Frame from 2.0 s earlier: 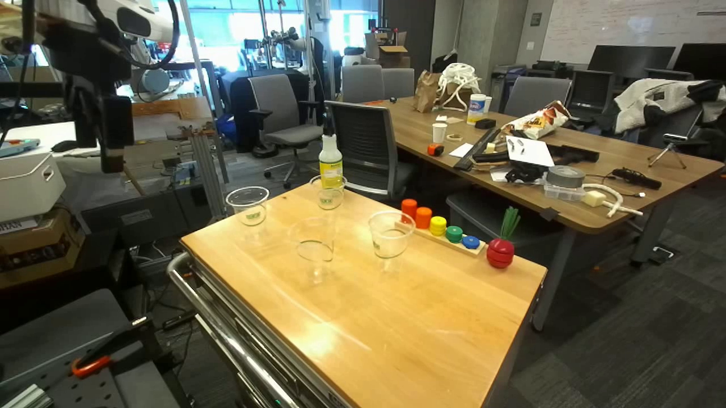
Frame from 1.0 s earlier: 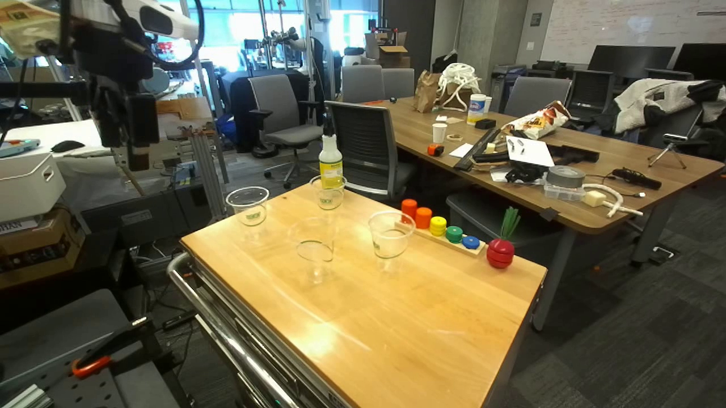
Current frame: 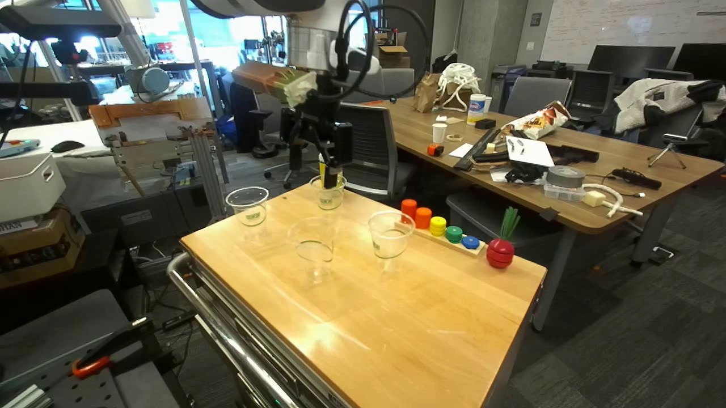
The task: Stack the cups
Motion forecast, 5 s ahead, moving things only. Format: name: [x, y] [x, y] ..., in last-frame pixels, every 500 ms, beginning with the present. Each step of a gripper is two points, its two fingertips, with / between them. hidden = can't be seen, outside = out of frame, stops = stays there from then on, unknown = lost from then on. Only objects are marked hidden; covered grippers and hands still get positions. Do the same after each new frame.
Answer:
clear plastic cup: [390, 240] [390, 240] [390, 240] [390, 240] [387, 241] [385, 241] [378, 236] [346, 197] [319, 172] [305, 185] [295, 198]
gripper: [331, 187]/[298, 171] [380, 201]/[348, 184] [402, 223]/[369, 202] [403, 251]/[373, 226] [407, 249]/[385, 228] [394, 256]/[389, 251] [392, 249]/[390, 247] [367, 216]/[365, 214] [325, 168]/[324, 166] [297, 182]/[295, 180] [309, 206]/[307, 204]

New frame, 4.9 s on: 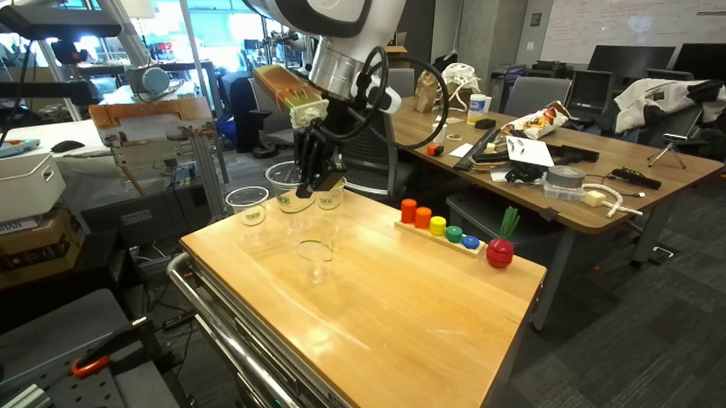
clear plastic cup: [294, 194] [299, 208] [312, 239] [317, 247] [319, 250] [320, 250] [319, 250] [313, 229] [303, 192] [294, 156] [303, 153]
clear plastic cup: [314, 249] [313, 249] [315, 250] [318, 253] [320, 255] [321, 256] [320, 256] [314, 234] [304, 198] [295, 161] [304, 159]
gripper: [304, 201]/[303, 199] [311, 216]/[310, 214] [314, 222]/[308, 216] [323, 233]/[303, 209] [331, 250]/[306, 221] [339, 266]/[316, 238] [336, 267]/[326, 255] [330, 260]/[329, 259] [316, 246]/[315, 244] [304, 163]/[302, 162] [310, 137]/[308, 136]

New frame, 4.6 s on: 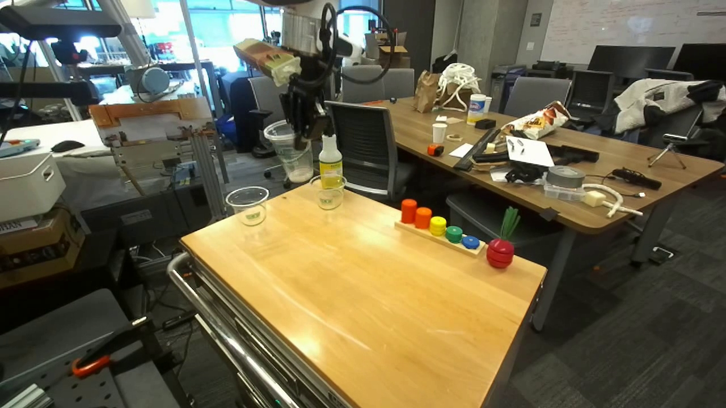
clear plastic cup: [292, 148] [306, 154] [320, 160] [329, 168] [331, 177] [332, 187] [332, 191] [332, 193] stops
clear plastic cup: [293, 154] [307, 160] [321, 165] [330, 172] [331, 182] [332, 192] [332, 196] stops
gripper: [302, 150]/[300, 149] [315, 140]/[313, 139] [336, 156]/[334, 156] [340, 172]/[338, 171] [337, 182]/[328, 176] [338, 175]/[315, 162] [345, 177]/[321, 164] [353, 185]/[328, 171] [354, 195]/[330, 180] [349, 202]/[333, 192] [339, 200]/[336, 198]

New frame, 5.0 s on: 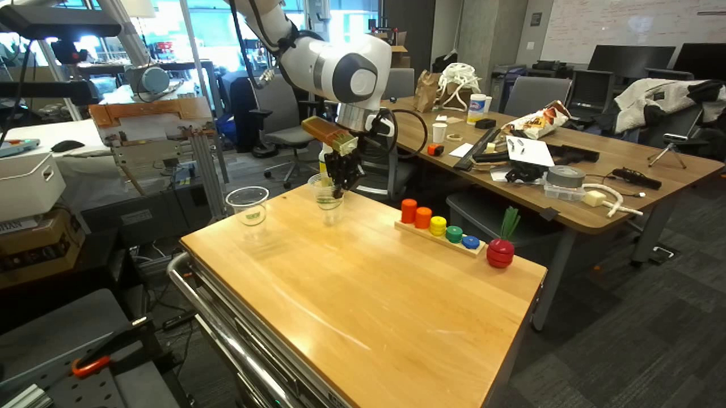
clear plastic cup: [329, 196] [329, 175] [291, 146] [239, 152] [224, 162] [231, 168] [237, 173] [238, 185] [243, 195] [246, 201] [249, 206]
clear plastic cup: [329, 199] [330, 178] [292, 150] [240, 156] [225, 166] [232, 171] [238, 176] [239, 188] [244, 198] [247, 204] [249, 208]
clear plastic cup: [329, 203] [330, 182] [293, 154] [241, 161] [227, 171] [233, 176] [240, 181] [240, 193] [245, 202] [248, 207] [250, 211]
gripper: [339, 200]/[336, 198] [339, 180]/[337, 179] [308, 139]/[306, 138] [244, 150]/[242, 148] [233, 170]/[231, 168] [240, 171]/[238, 169] [251, 175]/[248, 173] [250, 188]/[247, 187] [253, 197]/[251, 195] [261, 200]/[243, 188] [260, 191]/[231, 174]

